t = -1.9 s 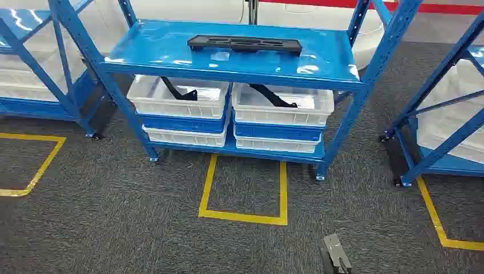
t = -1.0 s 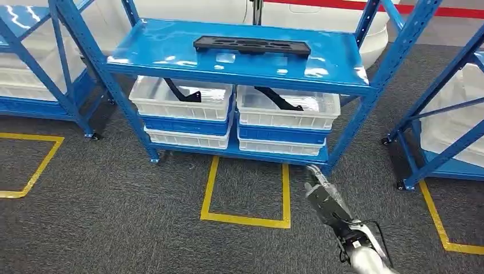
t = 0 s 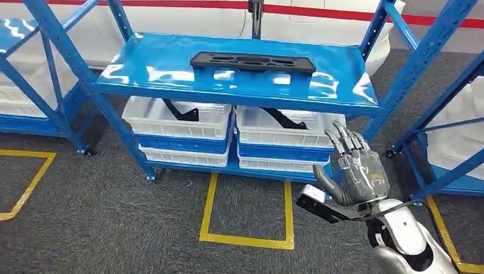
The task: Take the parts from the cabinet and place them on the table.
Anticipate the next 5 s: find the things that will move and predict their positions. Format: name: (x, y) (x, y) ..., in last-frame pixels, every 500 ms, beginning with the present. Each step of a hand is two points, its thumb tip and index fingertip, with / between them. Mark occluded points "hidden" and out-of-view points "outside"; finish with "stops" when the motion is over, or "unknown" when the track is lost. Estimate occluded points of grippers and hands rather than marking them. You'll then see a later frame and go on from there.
black license plate holder: (253, 62) (243, 83) (256, 113) (258, 148) (273, 180) (267, 200) (279, 213) (271, 221) (275, 227) (273, 230) (266, 228)
right robot hand: (315, 167)/(325, 130) (312, 170)/(321, 132) (310, 173)/(317, 135) (308, 175)/(316, 136) (300, 186)/(305, 147) (286, 198)/(286, 155) (264, 216)/(260, 168) (252, 234)/(246, 186) (250, 237)/(243, 189) (251, 233)/(247, 182) (254, 227)/(252, 176)

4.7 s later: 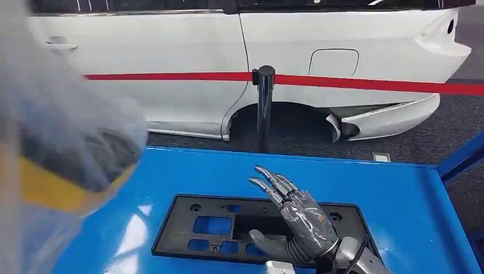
black license plate holder: (267, 231) (266, 226) (267, 219) (272, 201) (259, 189) (263, 186) (258, 183) (265, 180) (262, 178) (262, 176) (266, 175)
right robot hand: (251, 232)/(250, 179) (255, 224)/(253, 174) (258, 217)/(255, 169) (258, 218)/(254, 169) (260, 219)/(256, 170) (256, 224)/(252, 174) (261, 234)/(252, 187) (269, 231)/(257, 189) (285, 225)/(273, 185) (301, 214)/(290, 178) (315, 203)/(306, 174)

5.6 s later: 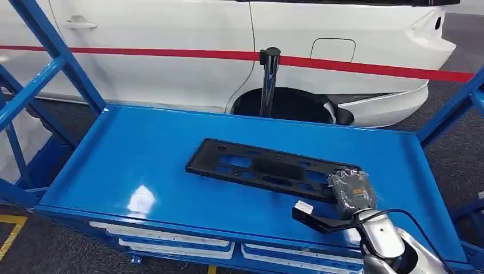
black license plate holder: (275, 172) (274, 156) (382, 81) (420, 91) (407, 97) (399, 98) (392, 98) (388, 97) (386, 96) (384, 98) (389, 98)
right robot hand: (331, 193)/(328, 180) (331, 181)/(333, 167) (339, 157)/(353, 158) (350, 161)/(365, 167) (334, 171)/(351, 175) (329, 175)/(345, 179) (323, 179)/(340, 184) (320, 181)/(337, 186) (321, 180)/(337, 185) (321, 180)/(337, 185) (325, 179)/(341, 184)

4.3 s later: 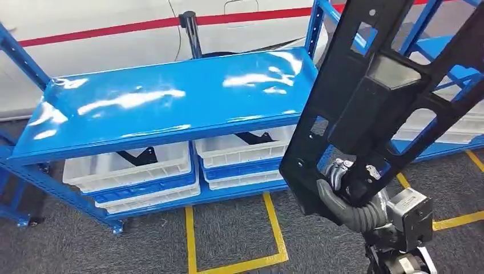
black license plate holder: (382, 98) (387, 98) (391, 97) (406, 90) (423, 86) (431, 90) (432, 93) (429, 96) (428, 100) (427, 103) (425, 104)
right robot hand: (319, 181)/(336, 185) (323, 179)/(340, 184) (327, 178)/(343, 184) (339, 172)/(354, 178) (353, 168)/(369, 175) (359, 170)/(375, 177) (358, 172)/(374, 180) (354, 175)/(371, 183) (354, 178)/(370, 186) (351, 181)/(368, 189) (349, 182)/(365, 191)

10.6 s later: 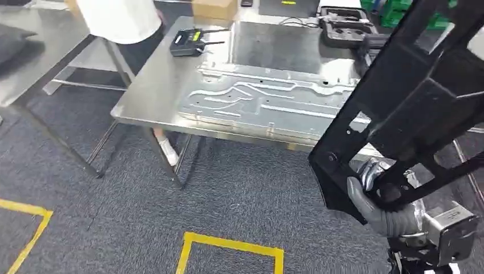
black license plate holder: (428, 104) (422, 106) (419, 107) (413, 111) (406, 111) (407, 110) (364, 123) (238, 146) (238, 102) (254, 91) (280, 102)
right robot hand: (349, 178)/(368, 188) (347, 181)/(364, 190) (348, 180)/(365, 189) (347, 181)/(364, 190) (345, 182)/(362, 191) (345, 181)/(361, 190) (340, 181)/(352, 186) (330, 170)/(325, 156) (315, 128)/(310, 113) (319, 106)/(315, 84) (337, 97)/(333, 66)

